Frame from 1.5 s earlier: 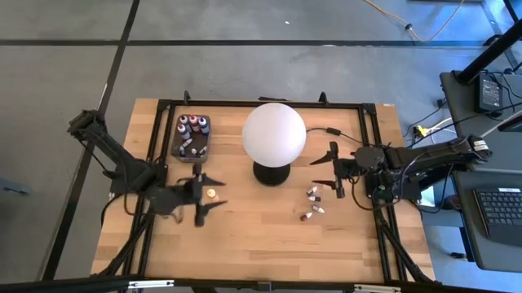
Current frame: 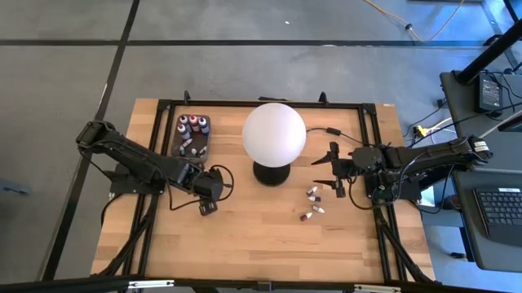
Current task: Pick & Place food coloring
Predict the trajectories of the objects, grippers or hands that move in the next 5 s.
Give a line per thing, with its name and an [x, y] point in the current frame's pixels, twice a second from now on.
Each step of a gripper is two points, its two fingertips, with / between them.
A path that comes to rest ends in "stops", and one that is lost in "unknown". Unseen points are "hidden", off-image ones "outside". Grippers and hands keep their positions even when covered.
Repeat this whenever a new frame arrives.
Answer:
robot's left gripper: [211, 187]/[214, 197] [211, 189]/[214, 197] [210, 188]/[212, 195] [194, 146]/[198, 151] [190, 124]/[196, 127] [192, 127]/[198, 130] [191, 127]/[196, 130] [192, 125]/[199, 128] [189, 121]/[196, 125] [199, 122]/[206, 125] [237, 157]/[238, 165]
robot's right gripper: [313, 181]/[311, 165] [313, 181]/[312, 165] [313, 181]/[312, 165] [314, 181]/[312, 165] [314, 181]/[312, 165] [315, 182]/[312, 166] [315, 182]/[313, 166] [315, 182]/[313, 166] [315, 182]/[313, 166] [315, 183]/[314, 167] [320, 200]/[313, 185]

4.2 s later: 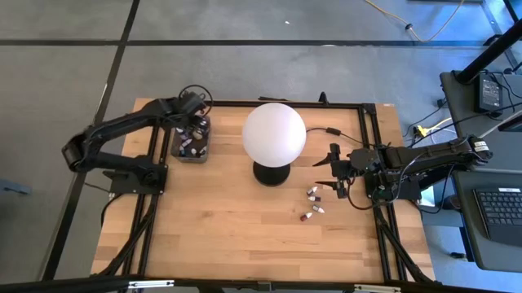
small dark white-capped bottle: [312, 191] [312, 191] [312, 191] [312, 191] [312, 191] [312, 191] [301, 191] [290, 191] [280, 190] stops
robot's left gripper: [187, 118]/[194, 121] [219, 132]/[224, 138] [242, 169]/[243, 177] [248, 176]/[249, 184] [248, 176]/[250, 184] [248, 176]/[249, 184] [248, 182]/[249, 190] [253, 190]/[253, 198] [269, 188]/[269, 196] [277, 190]/[277, 199] [277, 190]/[277, 197]
robot's right gripper: [315, 182]/[313, 166] [317, 186]/[314, 171] [313, 196]/[308, 181] [312, 193]/[309, 181] [313, 193]/[311, 185] [313, 193]/[311, 187] [306, 190]/[305, 187] [282, 189]/[282, 184] [282, 195]/[281, 190] stops

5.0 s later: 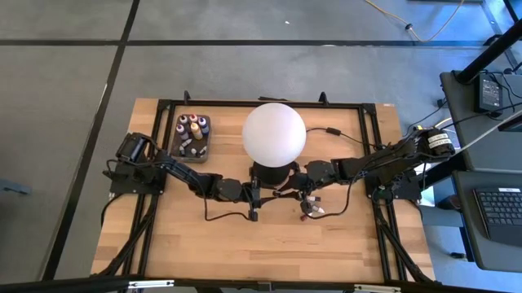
small dark white-capped bottle: [277, 193] [277, 193] [275, 192] [258, 184] [220, 160] hidden hidden hidden hidden hidden hidden
small dark white-capped bottle: [315, 199] [315, 199] [315, 199] [315, 199] hidden hidden [315, 199] hidden [315, 199] [312, 198] [300, 194]
robot's left gripper: [277, 190]/[277, 197] [277, 192]/[277, 196] [277, 191]/[277, 196] [259, 183]/[259, 187] [214, 154]/[216, 157] [190, 148]/[194, 150] [187, 150]/[191, 152] [187, 150]/[191, 152] [187, 149]/[192, 152] [187, 149]/[192, 152] [196, 146]/[201, 149]
robot's right gripper: [278, 197]/[278, 193] [278, 197]/[277, 193] [280, 199]/[279, 191] [294, 197]/[292, 186] [302, 198]/[301, 187] [303, 198]/[302, 187] [305, 205]/[304, 195] [314, 202]/[315, 192] [317, 203]/[318, 192] [318, 201]/[318, 195] [315, 198]/[315, 194]

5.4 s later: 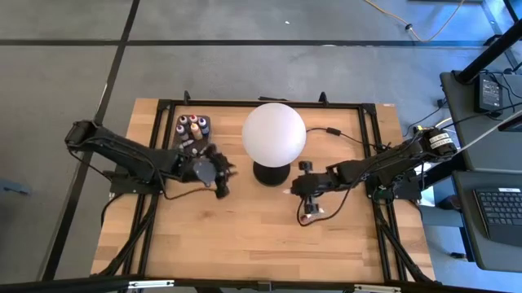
small dark white-capped bottle: [290, 191] [279, 196] [277, 197] [276, 195] [275, 194] [271, 191] [260, 183] [235, 163] hidden hidden hidden
robot's left gripper: [235, 165]/[237, 171] [261, 195]/[261, 203] [270, 186]/[271, 199] [274, 188]/[274, 200] [275, 189]/[275, 196] [275, 191]/[275, 195] [265, 182]/[266, 186] [216, 147]/[218, 150] [190, 148]/[194, 150] stops
robot's right gripper: [293, 193]/[293, 189] [278, 200]/[277, 196] [278, 201]/[277, 196] [277, 197]/[276, 193] [276, 197]/[275, 192] [276, 197]/[275, 192] [293, 197]/[292, 185] [314, 199]/[317, 189] [314, 201]/[317, 191] [319, 205]/[322, 195] [317, 212]/[317, 201]

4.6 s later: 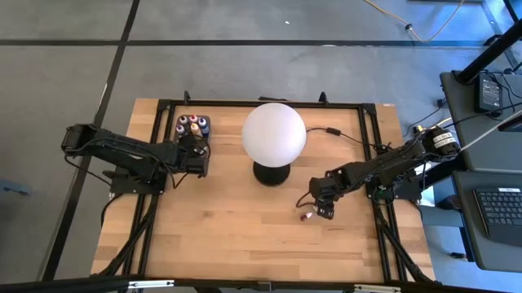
small dark white-capped bottle: [318, 209] hidden hidden hidden [290, 203] [284, 205] [281, 205] [281, 204] [281, 203] [281, 203] [273, 197]
robot's left gripper: [189, 149]/[193, 151] [189, 149]/[194, 151] [190, 150]/[197, 153] [207, 144]/[213, 149] [236, 164]/[240, 171] [264, 195]/[264, 203] [279, 195]/[278, 203] [279, 200]/[277, 207] stops
robot's right gripper: [319, 207]/[322, 197] [316, 212]/[317, 201] [317, 212]/[318, 202] [318, 207]/[319, 203] [303, 203]/[303, 198] [283, 212]/[282, 208] [281, 207]/[280, 203] stops

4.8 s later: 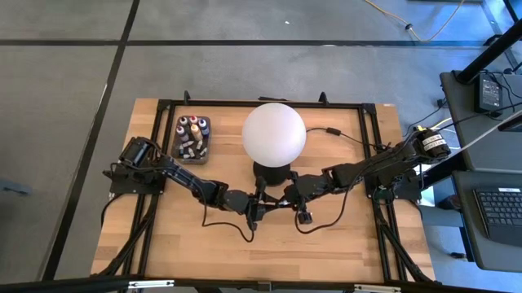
small dark white-capped bottle: [281, 203] [261, 188] [244, 175] hidden hidden hidden hidden hidden hidden hidden hidden
robot's left gripper: [280, 203]/[279, 207] [274, 195]/[273, 199] [241, 170]/[242, 174] [202, 146]/[205, 149] [185, 148]/[188, 151] [189, 149]/[193, 152] stops
robot's right gripper: [280, 207]/[279, 203] [288, 204]/[286, 191] [305, 215]/[303, 201] [308, 217]/[306, 204] [309, 219]/[306, 205] [310, 219]/[306, 208] stops

